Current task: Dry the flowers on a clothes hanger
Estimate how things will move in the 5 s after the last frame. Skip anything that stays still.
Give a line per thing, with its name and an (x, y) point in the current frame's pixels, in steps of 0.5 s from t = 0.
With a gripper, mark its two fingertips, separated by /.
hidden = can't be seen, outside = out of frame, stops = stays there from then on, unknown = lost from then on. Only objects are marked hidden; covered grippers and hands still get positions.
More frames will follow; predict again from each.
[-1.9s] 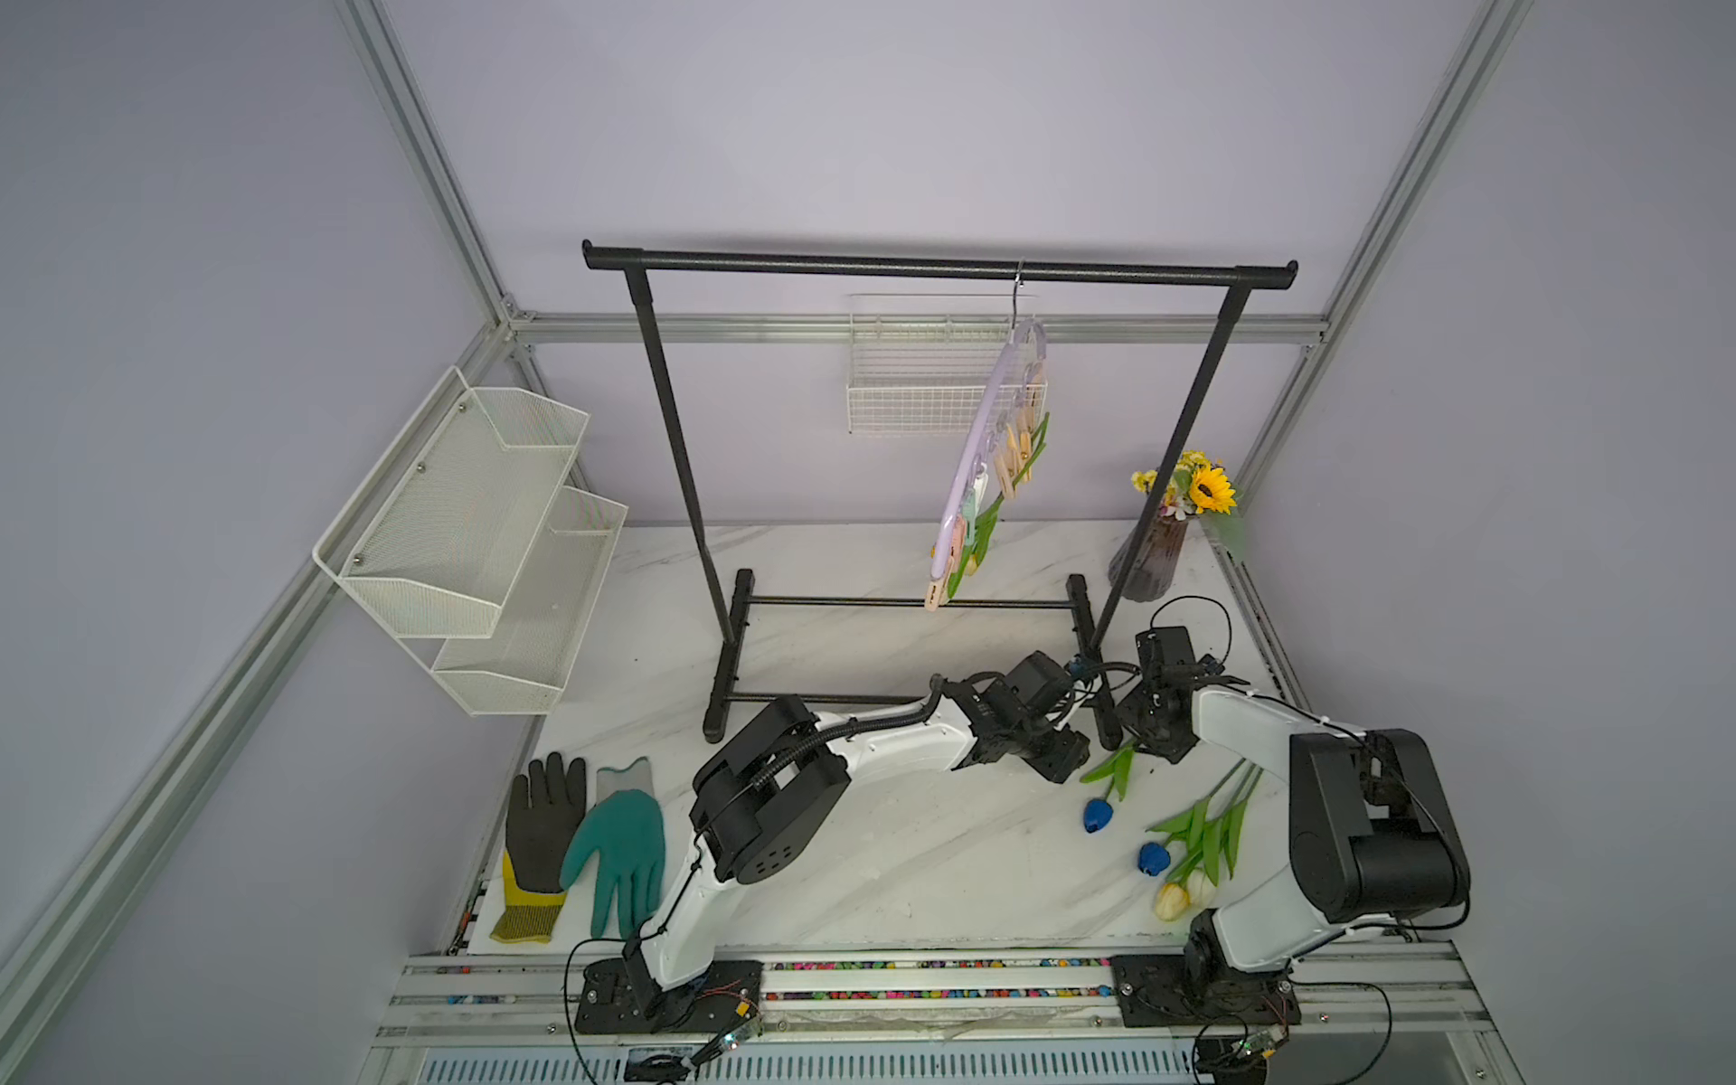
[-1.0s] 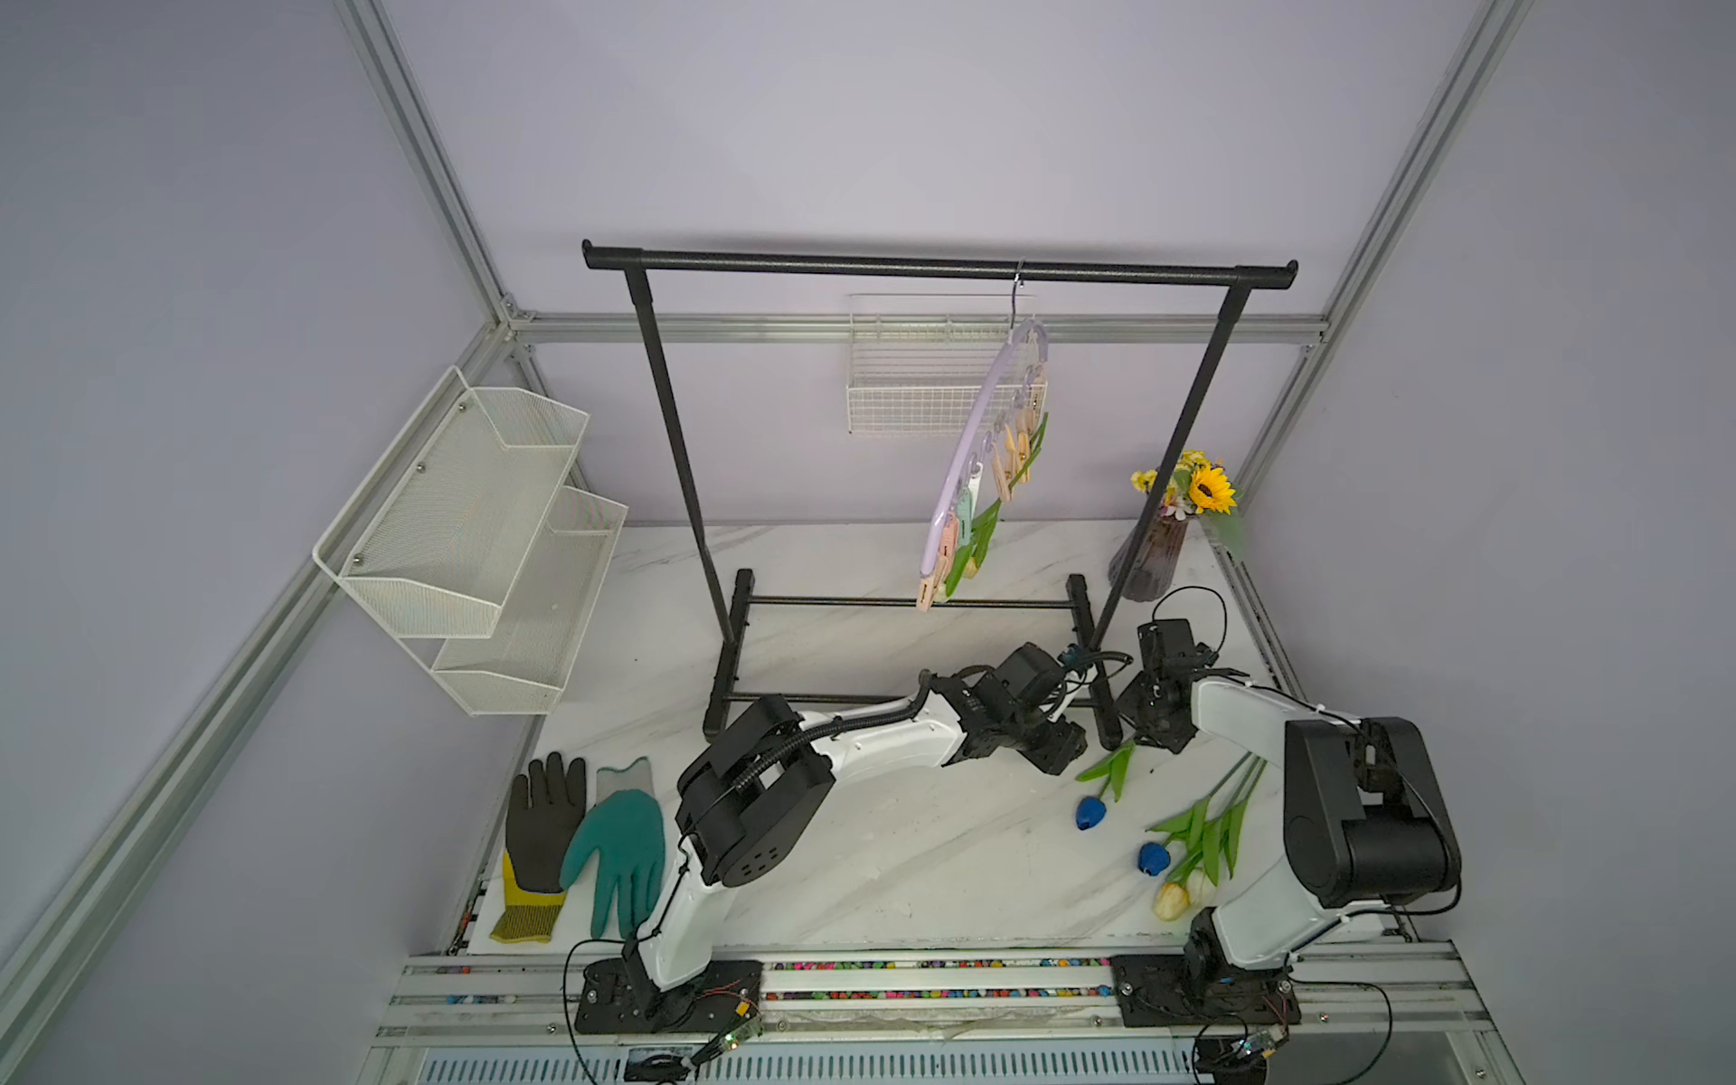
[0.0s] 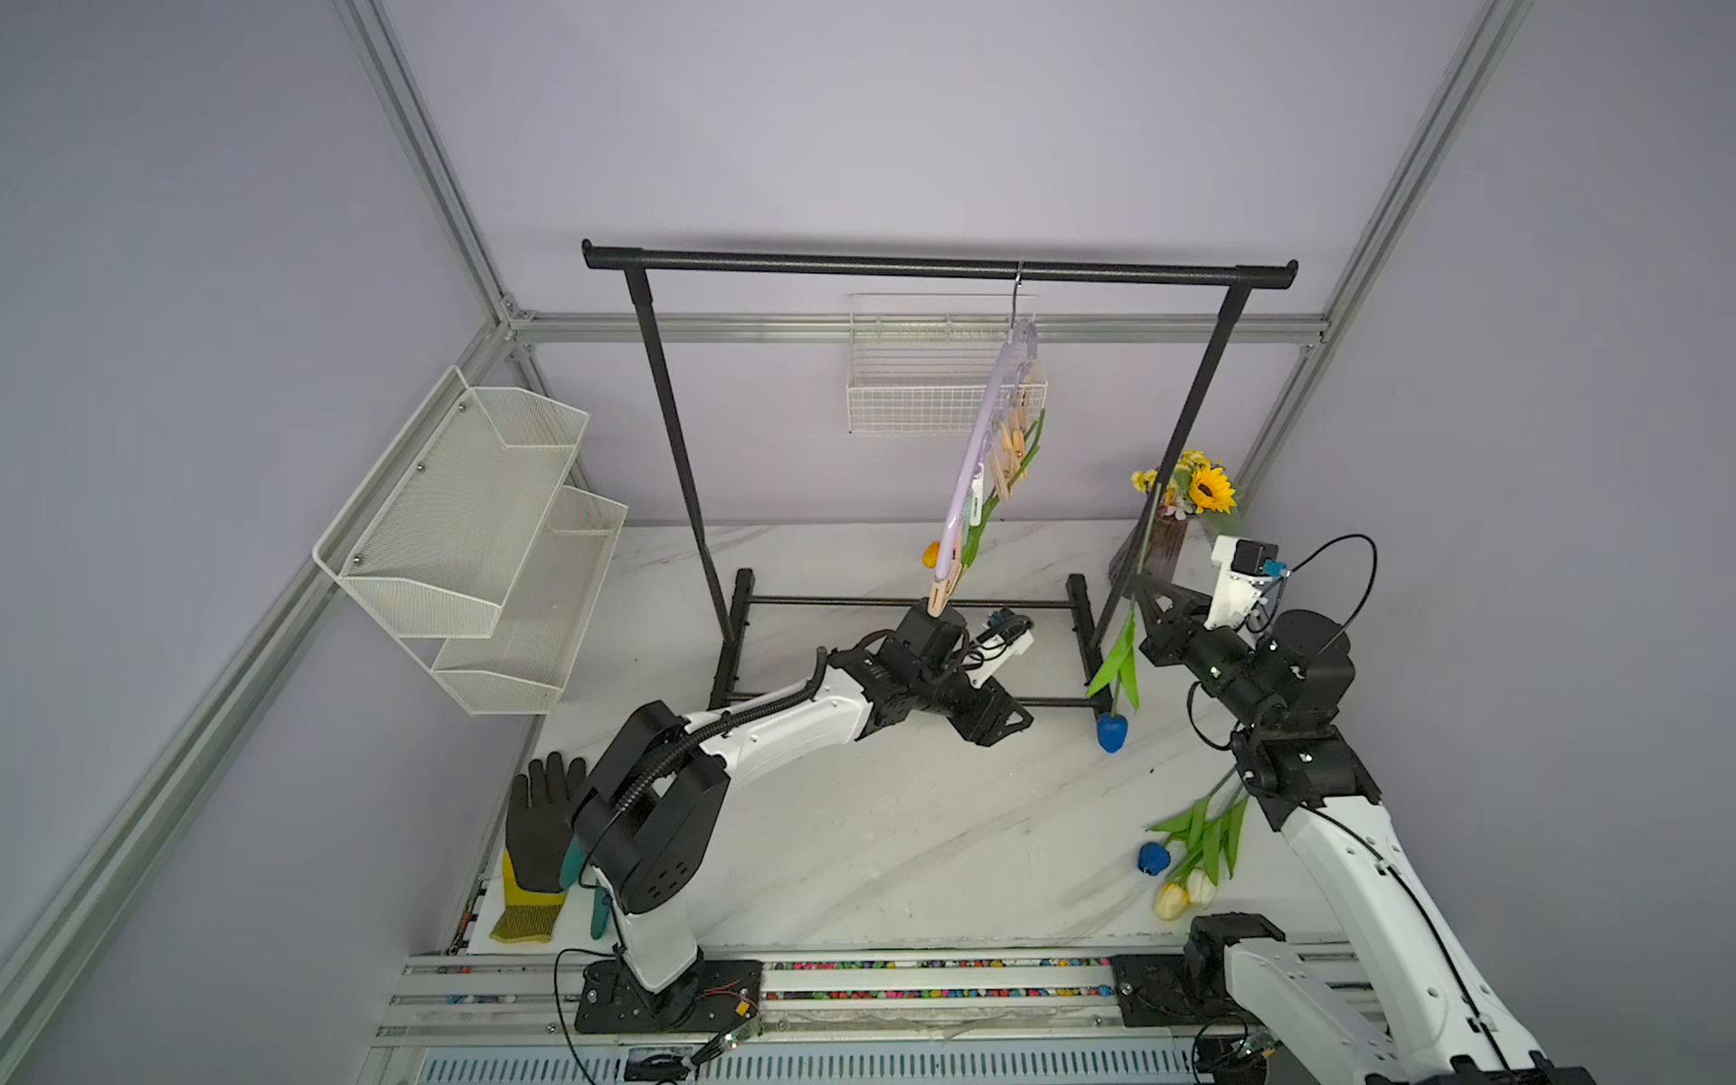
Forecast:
blue tulip: (1126, 637) (1100, 603) (1053, 564) (1008, 540) (986, 530) (969, 524) (958, 521) stops
orange tulip: (979, 494) (981, 494) (984, 495) (985, 496) (976, 494) (961, 490) (950, 490) (938, 491) (922, 491) (909, 492) (901, 496)
cream white tulip: (982, 515) (988, 512) (984, 513) (978, 515) (964, 518) (944, 522) (937, 522) stops
robot's left gripper: (1004, 693)/(1030, 721) (930, 695)/(950, 720) (888, 602)/(911, 625) (890, 498)/(913, 518) (915, 476)/(935, 498) (929, 483)/(951, 508) (925, 482)/(948, 511) (897, 477)/(923, 507) (908, 457)/(932, 478) (933, 475)/(954, 491) (941, 482)/(965, 497)
robot's right gripper: (1138, 580)/(1140, 580) (1106, 552)/(1107, 551) (1050, 507)/(1051, 506) (1002, 486)/(1004, 486) (984, 473)/(985, 473) (959, 472)/(961, 472) (948, 471)/(949, 470) stops

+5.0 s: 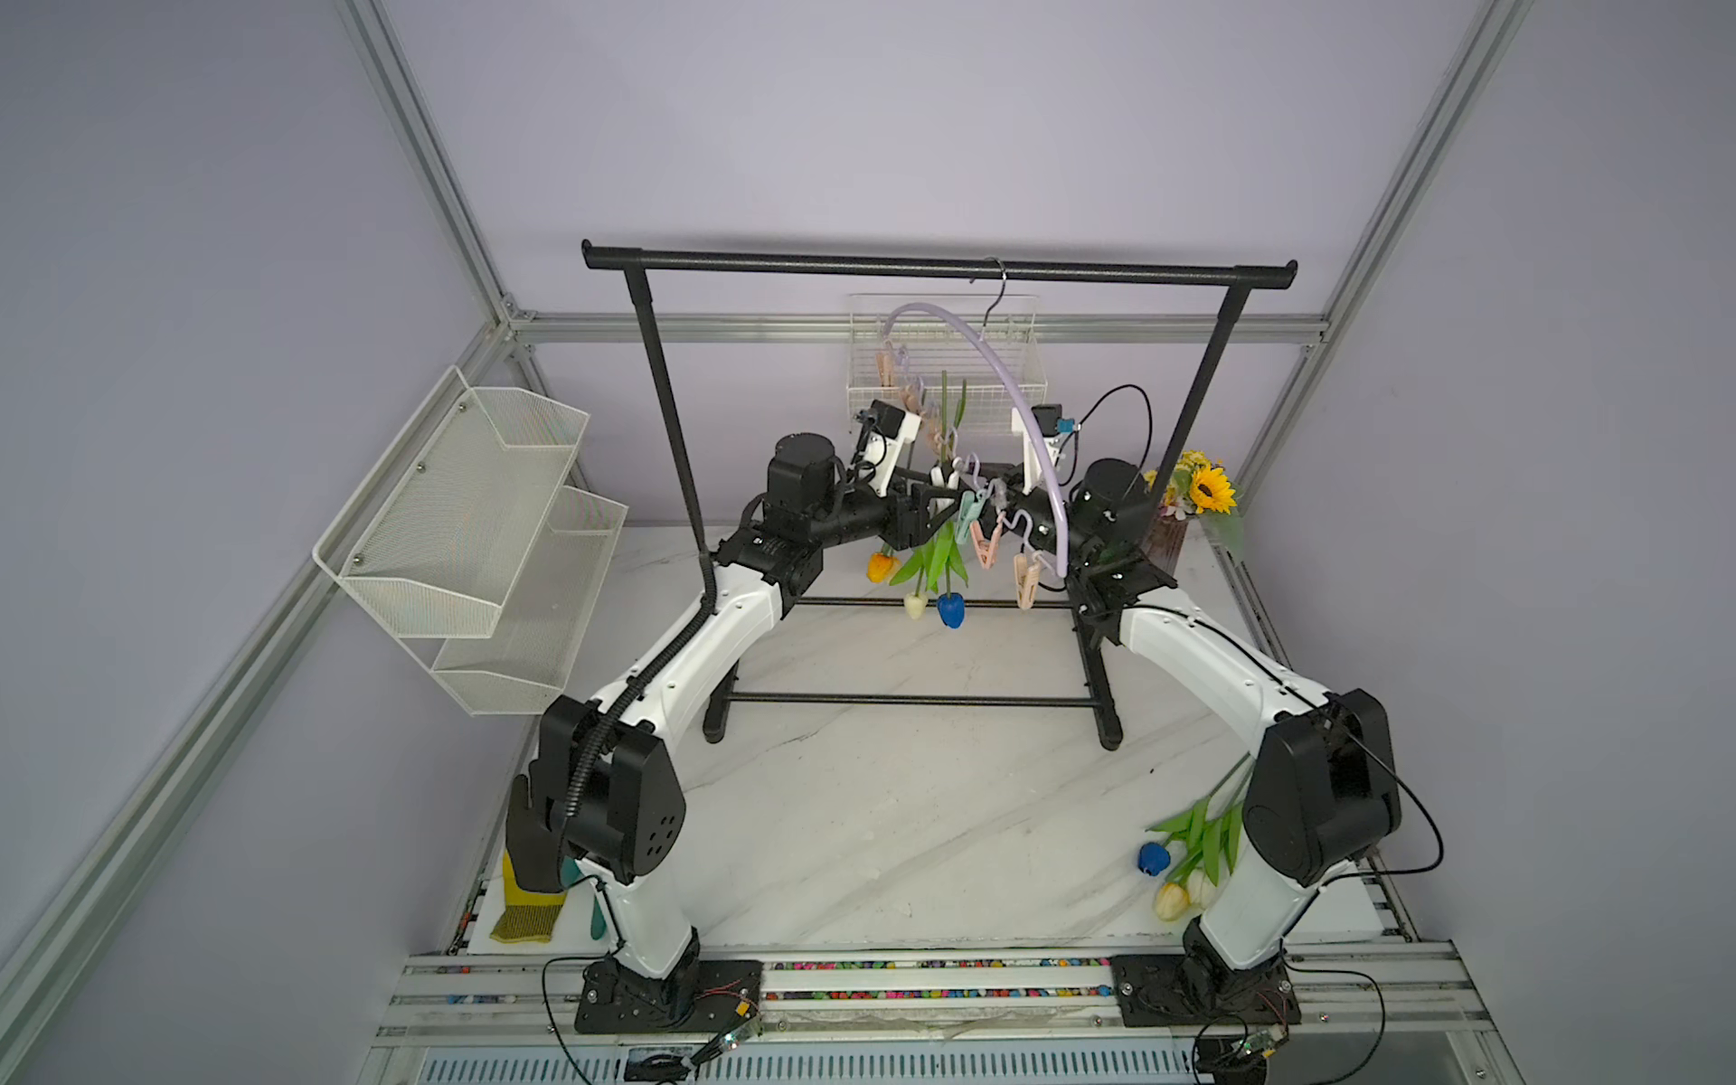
blue tulip: (949, 518) (949, 521) (949, 524) (968, 545) (965, 576) (942, 592) (926, 597) (924, 595) (922, 591) (924, 591) (933, 555)
robot's right gripper: (940, 470)/(941, 469) (940, 475)/(941, 474) (941, 474)/(942, 474) (968, 496)/(969, 496) (985, 522)/(986, 523) (948, 540)/(949, 540) (940, 548)/(941, 548) (943, 542)/(944, 543) (944, 537)/(944, 537) (944, 538)/(944, 538) (946, 547)/(952, 548)

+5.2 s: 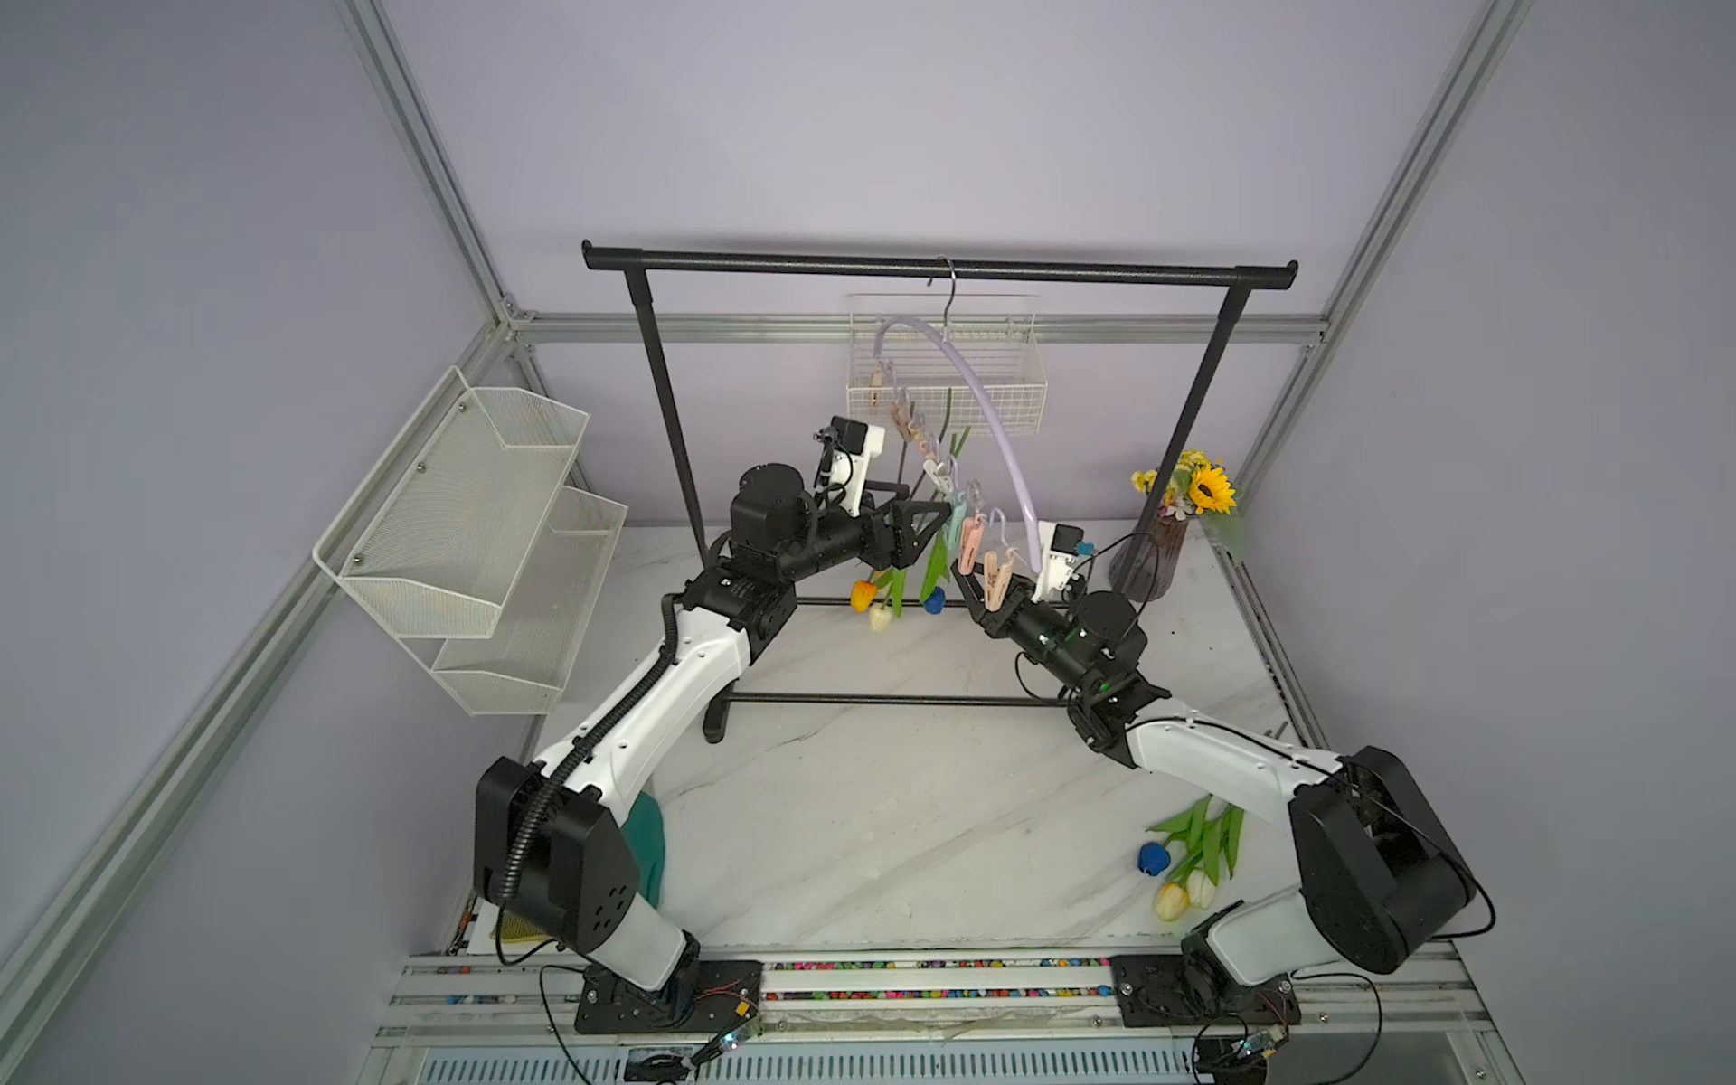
blue tulip: (938, 532) (930, 545) (906, 545) (900, 543) (903, 543) (911, 544) (919, 545) (916, 545) (927, 552) stops
blue tulip: (1191, 819) (1191, 819) (1191, 819) (1191, 819) (1190, 819) (1188, 818) (1186, 817) (1185, 816) (1159, 786) (1138, 729) (1114, 666)
pale yellow tulip: (1207, 846) (1207, 846) (1207, 846) (1207, 846) (1207, 846) (1207, 846) (1207, 846) (1207, 846) (1196, 835) (1180, 824) (1177, 822)
orange tulip: (887, 518) (930, 510) (945, 499) (968, 493) (966, 492) (949, 494) (932, 496) (921, 498) (907, 499) (895, 506) (888, 509)
cream white tulip: (906, 534) (928, 524) (931, 515) (944, 506) (945, 505) (938, 509) (931, 514) (920, 519) stops
robot's left gripper: (909, 489)/(948, 508) (888, 518)/(930, 537) (832, 595)/(882, 613) (813, 618)/(865, 633) (815, 620)/(865, 634) (815, 625)/(864, 639) (815, 620)/(864, 634) (817, 621)/(865, 636) (817, 621)/(865, 636) (816, 618)/(865, 633) (821, 582)/(872, 600)
robot's right gripper: (954, 564)/(964, 566) (997, 604)/(1015, 609) (1081, 654)/(1126, 683) (1184, 733)/(1218, 783) (1216, 759)/(1242, 801) (1211, 753)/(1231, 787) (1211, 740)/(1228, 769) (1209, 753)/(1221, 773) (1210, 751)/(1212, 753) (1184, 693)/(1185, 695) (1149, 573)/(1150, 574)

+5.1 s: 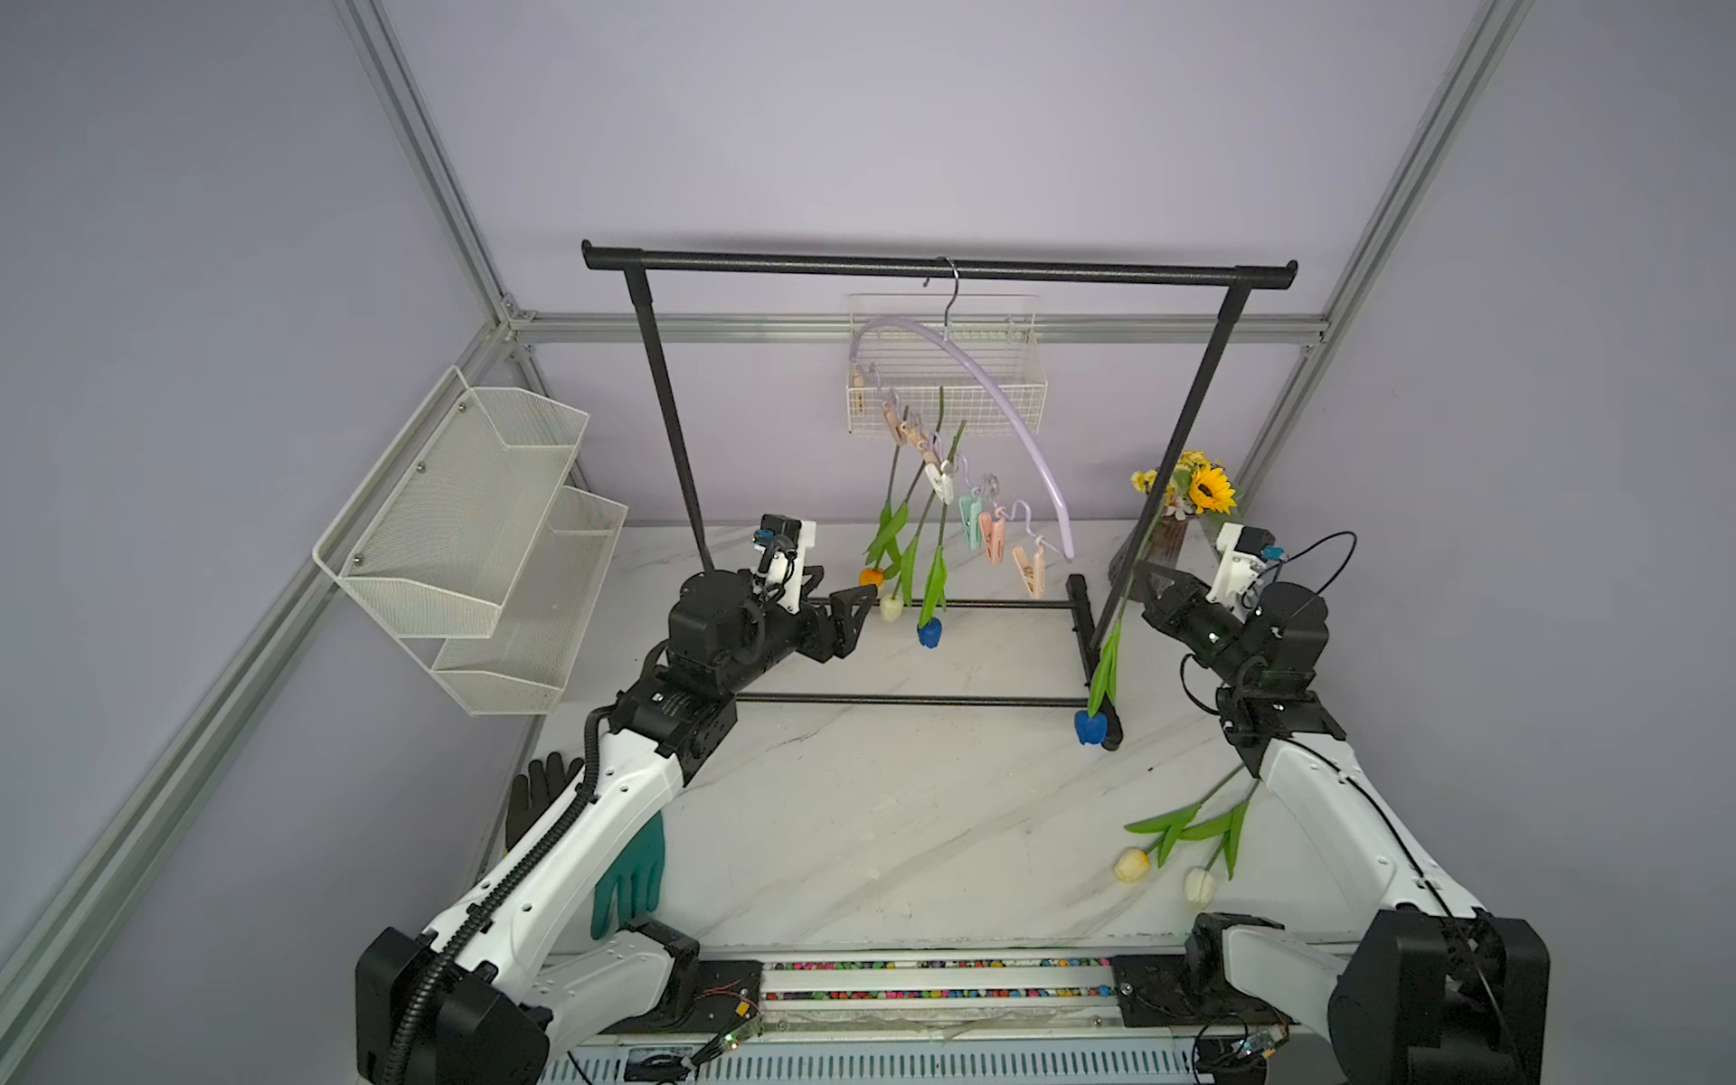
lilac clothes hanger with pegs: (960, 442) (963, 440) (960, 442) (957, 445) (955, 447) (953, 443) (945, 437) (933, 426) stops
blue tulip: (1109, 654) (1076, 625) (1040, 618) (1010, 615) (1003, 613) (979, 622) (954, 631) (948, 634) (941, 632) stops
robot's left gripper: (824, 572)/(875, 590) (850, 530)/(895, 550) (889, 534)/(922, 555) (935, 502)/(965, 525) (956, 497)/(976, 515) (963, 501)/(973, 510) (964, 489)/(972, 495) (963, 477)/(970, 482) stops
robot's right gripper: (1136, 565)/(1138, 566) (1090, 562)/(1091, 561) (1041, 565)/(1042, 564) (1014, 563)/(1014, 562) (1011, 561)/(1011, 560) (995, 562)/(995, 562) (966, 570)/(966, 569) (967, 570)/(967, 570) (960, 567)/(961, 567) (961, 555)/(961, 554) (962, 543)/(962, 543)

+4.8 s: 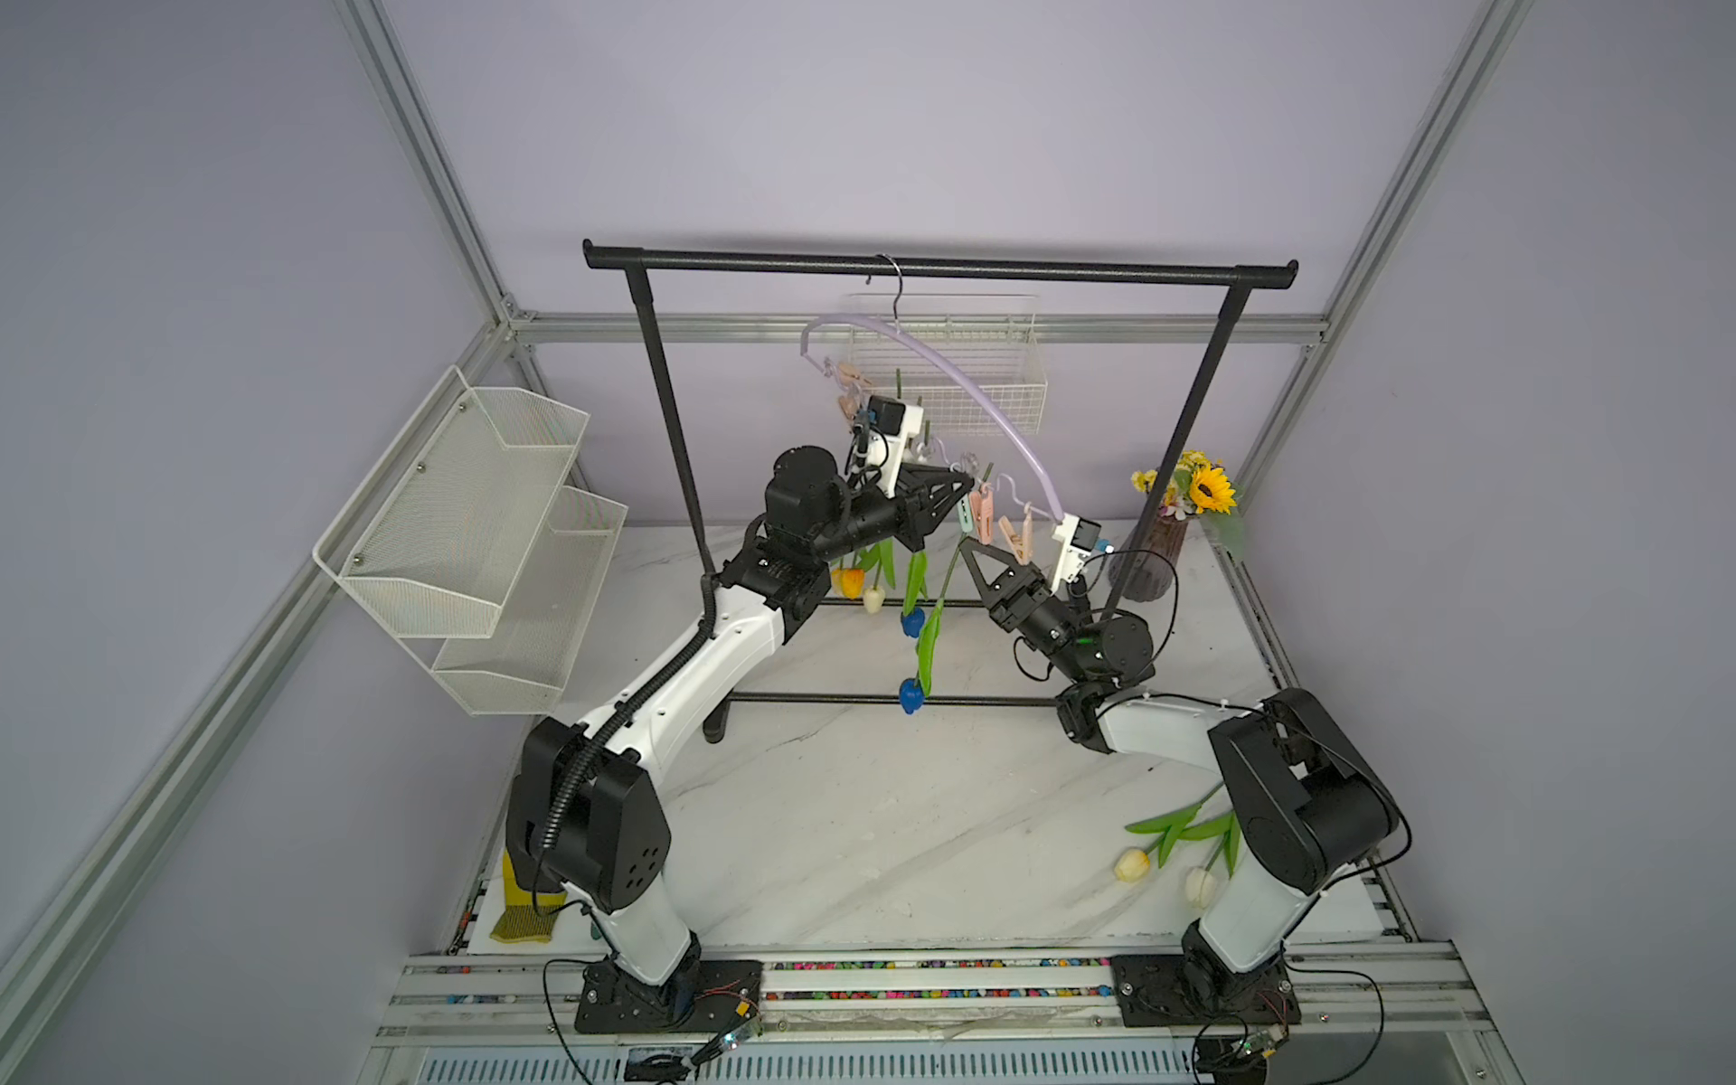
lilac clothes hanger with pegs: (930, 423) (932, 425) (926, 431) (920, 437) (914, 445) stops
blue tulip: (917, 551) (915, 540) (909, 542) (904, 543) (898, 546) (892, 548) (882, 540) (888, 546) stops
blue tulip: (936, 618) (941, 614) (950, 596) (945, 585) (922, 581) (898, 578) stops
pale yellow tulip: (1177, 822) (1177, 822) (1177, 822) (1177, 822) (1177, 822) (1177, 822) (1177, 822) (1177, 822) (1177, 822) (1175, 818) (1140, 782)
robot's left gripper: (965, 475)/(971, 478) (959, 472)/(978, 483) (951, 472)/(983, 491) (916, 487)/(955, 506) (891, 501)/(935, 520) (859, 531)/(908, 554) (780, 602)/(841, 606) (764, 627)/(823, 622) stops
robot's right gripper: (962, 545)/(962, 544) (962, 543)/(962, 543) (962, 545)/(962, 545) (960, 566)/(963, 563) (962, 588)/(967, 585) (1014, 606)/(1032, 616) (1136, 678)/(1164, 707) (1195, 748)/(1217, 781) (1220, 760)/(1236, 789) (1220, 763)/(1230, 784) (1218, 755)/(1219, 757)

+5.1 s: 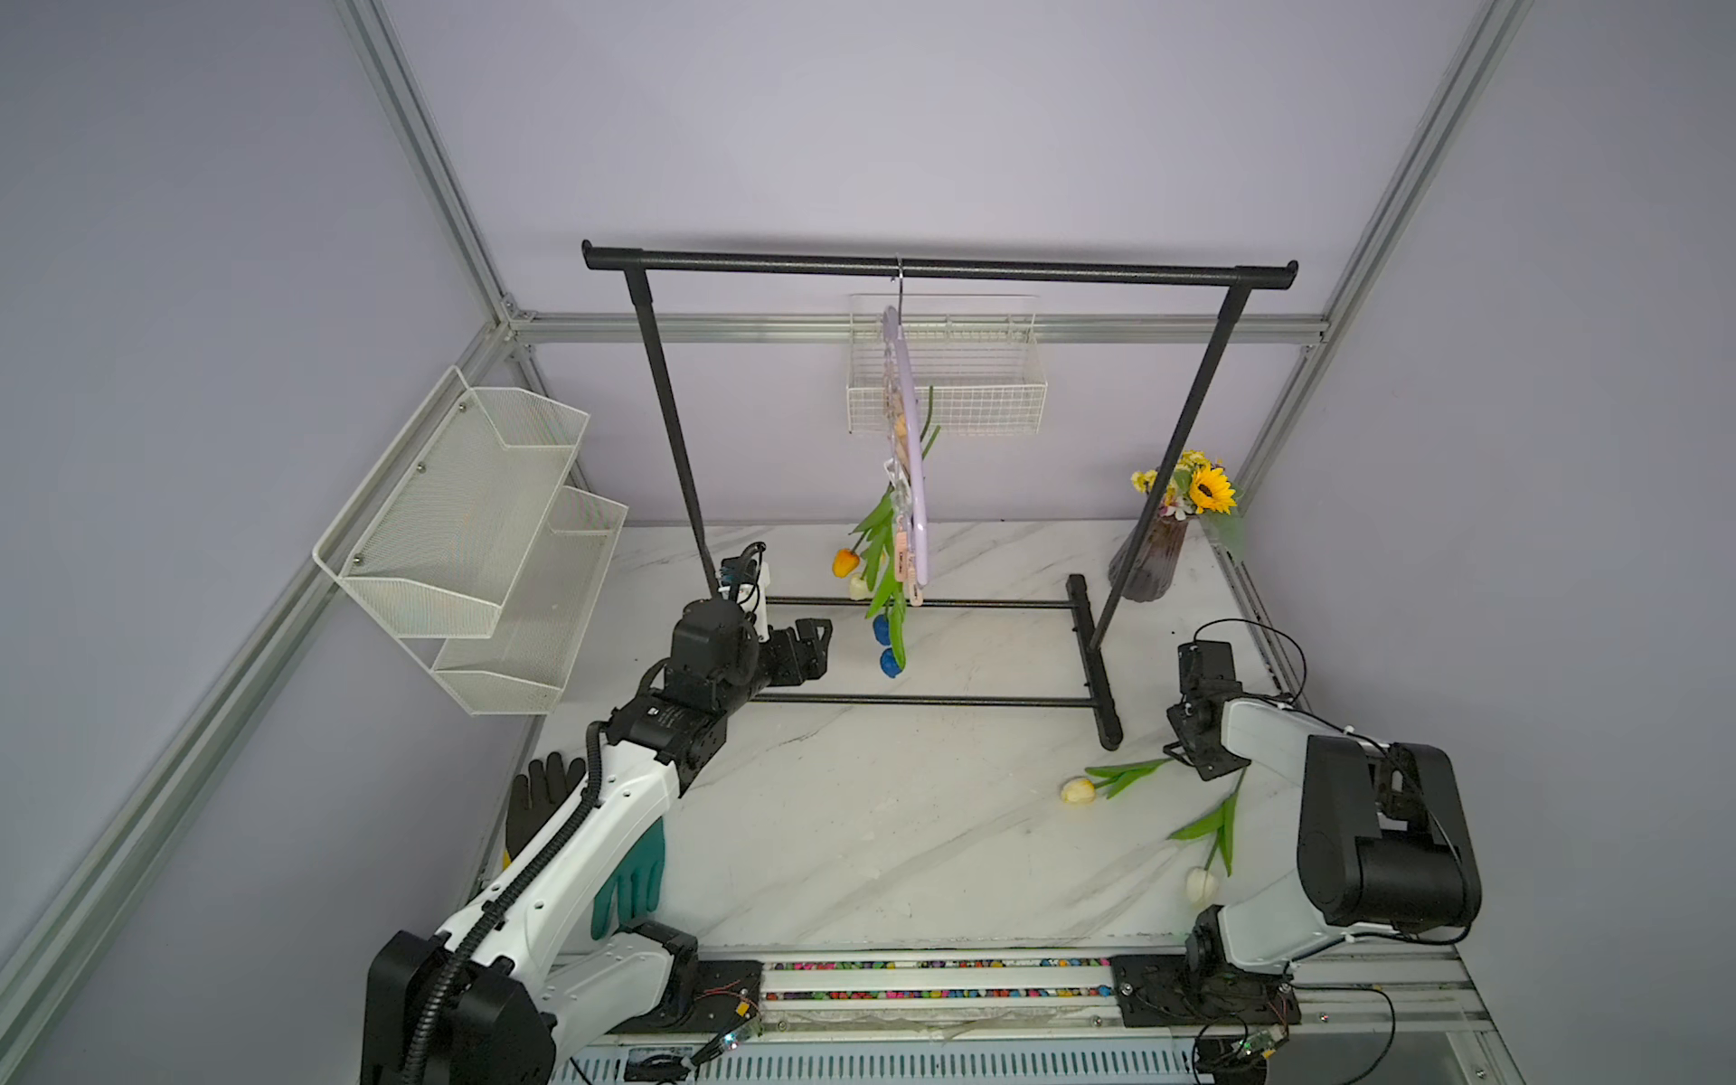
pale yellow tulip: (1131, 773) (1126, 711) (1099, 661) (1037, 614) (979, 599) (952, 599) (934, 597) (913, 602) (905, 616) (898, 629) (932, 660)
robot's left gripper: (774, 630)/(830, 626) (772, 623)/(828, 619) (778, 585)/(835, 585) (810, 533)/(864, 557) (849, 512)/(873, 542) (884, 528)/(892, 547) (897, 532)/(907, 560) (889, 528)/(902, 566) (892, 522)/(902, 556) (903, 521)/(917, 553) (905, 523)/(916, 546)
robot's right gripper: (1210, 745)/(1210, 747) (1184, 646)/(1186, 648) (1139, 572)/(1140, 572) (1072, 542)/(1073, 542) (996, 537)/(997, 536) (961, 534)/(961, 533) (945, 538)/(946, 537) (919, 539)/(920, 538) stops

